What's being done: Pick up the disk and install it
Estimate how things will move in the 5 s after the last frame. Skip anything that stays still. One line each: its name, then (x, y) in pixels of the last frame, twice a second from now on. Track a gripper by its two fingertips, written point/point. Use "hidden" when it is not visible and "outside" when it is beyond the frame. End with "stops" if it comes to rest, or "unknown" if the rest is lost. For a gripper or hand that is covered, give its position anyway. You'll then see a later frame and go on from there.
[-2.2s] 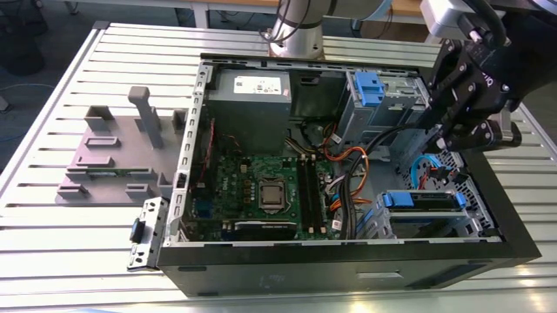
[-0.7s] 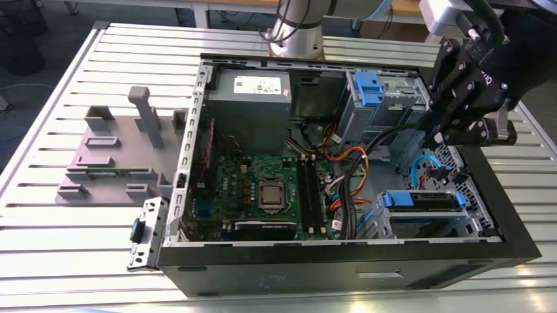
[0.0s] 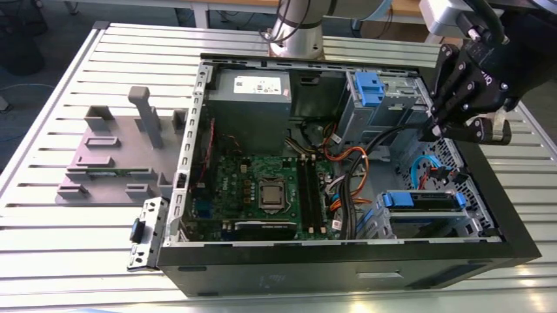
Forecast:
gripper: (425, 136)/(426, 137) (426, 137)/(426, 137) (430, 147)/(431, 148) (437, 162)/(437, 162) (444, 176)/(444, 177) (444, 176)/(444, 177) (447, 184)/(448, 185) (448, 185)/(448, 186) (453, 188)/(453, 188) stops

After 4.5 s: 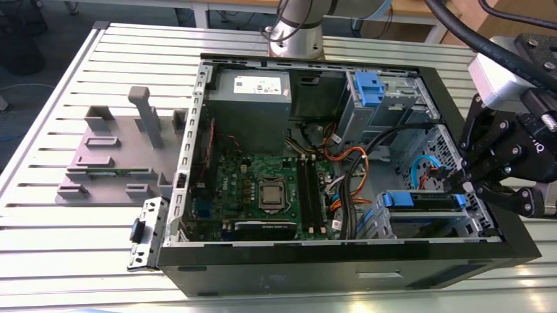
gripper: (454, 187)/(454, 187) (454, 187)/(454, 187) (455, 187)/(455, 187) (455, 186)/(455, 187) (454, 185)/(455, 188) (452, 178)/(458, 195) (452, 178)/(457, 194) (451, 175)/(459, 197) (452, 175)/(459, 197) (455, 171)/(462, 193) (460, 168)/(467, 188)

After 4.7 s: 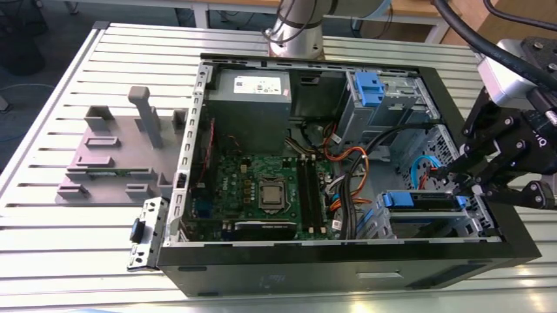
gripper: (457, 170)/(464, 191) (462, 165)/(469, 185) (463, 163)/(470, 182) (460, 164)/(467, 183) (457, 165)/(464, 183) (456, 165)/(462, 183) (459, 165)/(466, 182) (461, 164)/(468, 182) (461, 164)/(468, 182) (462, 168)/(467, 179) (464, 171)/(465, 176)

